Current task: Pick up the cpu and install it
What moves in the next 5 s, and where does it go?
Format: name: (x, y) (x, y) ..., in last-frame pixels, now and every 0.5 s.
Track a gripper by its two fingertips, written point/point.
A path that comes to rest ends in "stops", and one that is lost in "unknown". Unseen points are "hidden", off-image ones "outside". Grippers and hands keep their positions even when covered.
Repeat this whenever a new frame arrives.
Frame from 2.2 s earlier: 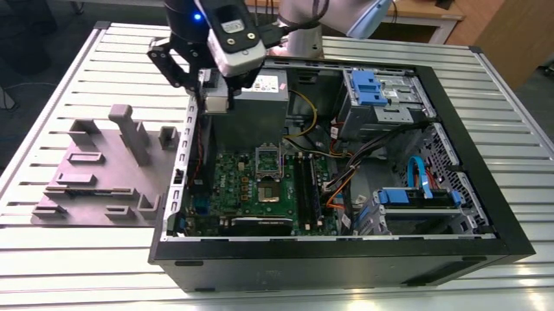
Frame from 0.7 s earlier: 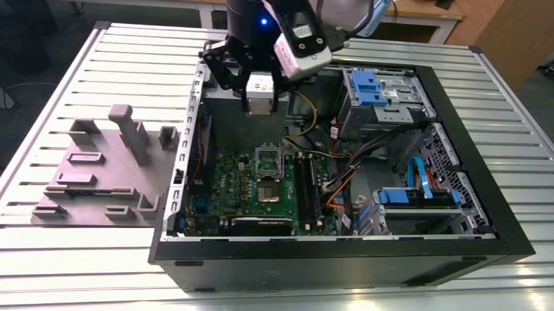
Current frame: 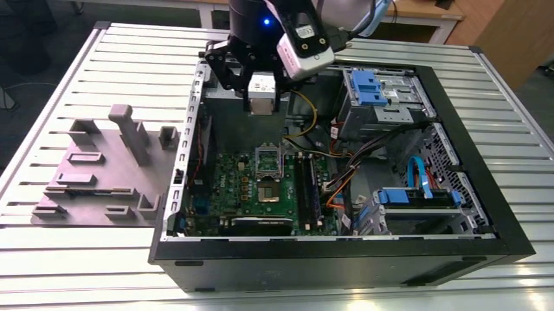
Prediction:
square silver CPU chip: (261, 106) (261, 110) (261, 115) (261, 120) (261, 123) (261, 125) (261, 127) (261, 132) (261, 136) (263, 139) (265, 140)
gripper: (276, 111)/(251, 111) (276, 114)/(251, 114) (276, 119)/(251, 120) (276, 124)/(251, 125) (276, 128)/(251, 128) (276, 128)/(251, 129) (276, 132)/(251, 133) (276, 136)/(251, 137) (276, 141)/(251, 141) (278, 143)/(253, 144) (281, 145)/(257, 145)

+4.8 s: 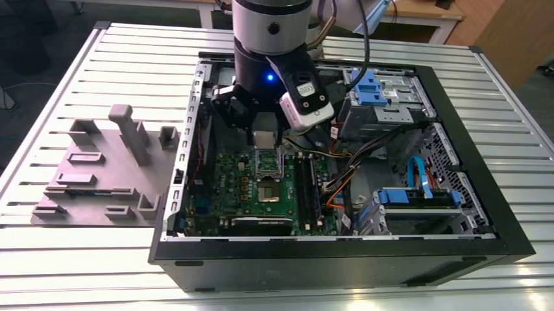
square silver CPU chip: (265, 140) (266, 140) (268, 140) (269, 141) (270, 142) (270, 144) (270, 146) (269, 148) stops
gripper: (280, 144)/(255, 145) (283, 145)/(259, 146) (284, 145)/(260, 146) (284, 145)/(260, 146) (284, 144)/(260, 145) (284, 145)/(260, 145) (284, 147)/(260, 147) (284, 152)/(260, 153) stops

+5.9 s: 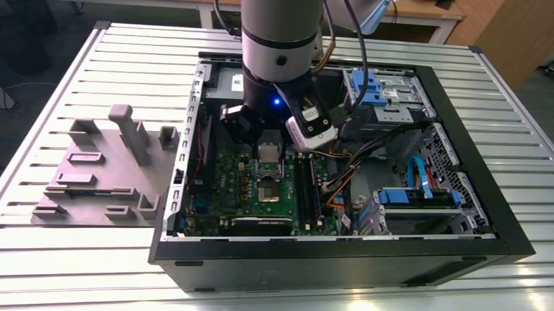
square silver CPU chip: (269, 154) (269, 155) (269, 157) (269, 159) (269, 161) (269, 164) (269, 166) (269, 168) stops
gripper: (284, 158)/(260, 158) (284, 159)/(261, 160) (284, 160)/(261, 161) (284, 163)/(261, 164) (284, 165)/(261, 165) (284, 167)/(261, 168) (283, 170)/(261, 170) (283, 170)/(261, 171) (284, 171)/(261, 171) stops

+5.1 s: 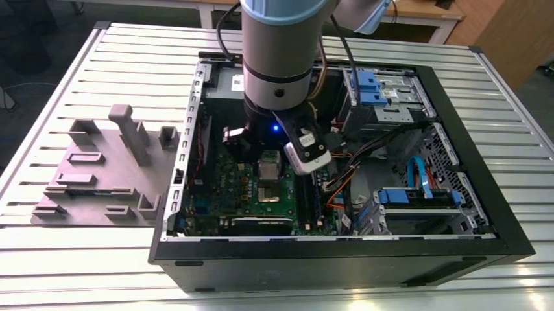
square silver CPU chip: (269, 172) (269, 174) (269, 176) (269, 178) (269, 180) (270, 182) (270, 183) stops
gripper: (283, 175)/(261, 176) (283, 177)/(261, 178) (284, 180)/(262, 181) (284, 183)/(262, 184) (285, 184)/(263, 185) (285, 186)/(264, 187) (286, 187)/(264, 188) stops

